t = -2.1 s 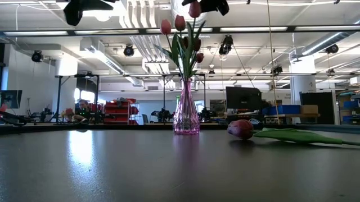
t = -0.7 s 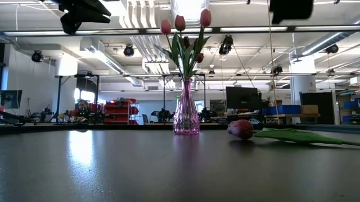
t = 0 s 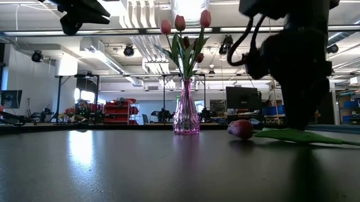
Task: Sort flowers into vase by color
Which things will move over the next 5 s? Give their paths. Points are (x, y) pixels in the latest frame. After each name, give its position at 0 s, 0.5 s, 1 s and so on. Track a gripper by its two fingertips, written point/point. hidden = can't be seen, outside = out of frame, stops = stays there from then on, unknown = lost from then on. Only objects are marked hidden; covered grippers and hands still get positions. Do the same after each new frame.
dark red tulip: (295, 135) (285, 137) (278, 137) (278, 137) (278, 137) hidden hidden hidden hidden (138, 6) (153, 24)
robot's left gripper: (109, 22)/(110, 18) (105, 30)/(106, 25) outside (99, 5)/outside (99, 9)/(100, 3) outside outside outside outside outside (161, 32)/(161, 32)
robot's right gripper: (296, 124)/(302, 129) (292, 128)/(292, 129) (219, 39)/(220, 42) (269, 108)/(271, 120) (279, 142)/(278, 144) (178, 0)/(178, 1) outside outside outside outside outside

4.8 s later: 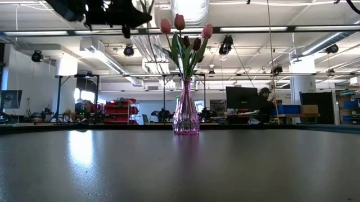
dark red tulip: (147, 16) (160, 36) (173, 57) (174, 61) (181, 68) (184, 72) stops
robot's left gripper: (152, 18)/(152, 18) (171, 37)/(171, 37) (176, 51)/(176, 51) (176, 58)/(177, 57) (175, 65)/(176, 61) (176, 67)/(176, 67) (174, 68)/(174, 67) (155, 61)/(155, 60) (146, 54)/(146, 54) stops
robot's right gripper: outside outside outside outside outside outside outside (200, 2)/(200, 2) (214, 46)/(214, 46) (205, 54)/(207, 60) (196, 58)/(198, 63)

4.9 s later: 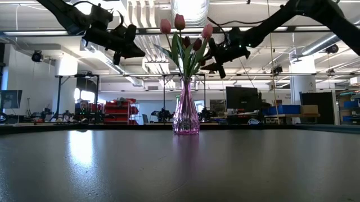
dark red tulip: (190, 84) (188, 82) (187, 81) (185, 77) (185, 75) stops
robot's right gripper: (198, 60)/(201, 65) (196, 59)/(196, 59) (187, 57)/(187, 57) (186, 47)/(186, 47) (183, 46)/(183, 47) (182, 43)/(182, 45) (183, 39)/(183, 44) (187, 38)/(188, 42) (191, 35)/(191, 35) (194, 52)/(194, 52) (192, 49)/(192, 49)

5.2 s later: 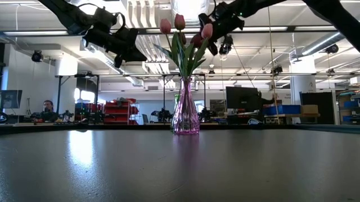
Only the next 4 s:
robot's left gripper: (146, 59)/(146, 59) (149, 52)/(149, 52) (150, 46)/(150, 46) (159, 40)/(159, 40) (130, 47)/(130, 47) (112, 58)/(112, 58) (101, 68)/(101, 68) (99, 74)/(99, 74) (99, 91)/(99, 91)
robot's right gripper: (191, 46)/(191, 46) (200, 29)/(200, 29) (211, 30)/(211, 30) (232, 35)/(232, 35) (246, 47)/(246, 47) (259, 62)/(259, 62) (278, 64)/(278, 64) (275, 70)/(275, 70) (275, 71)/(275, 71)

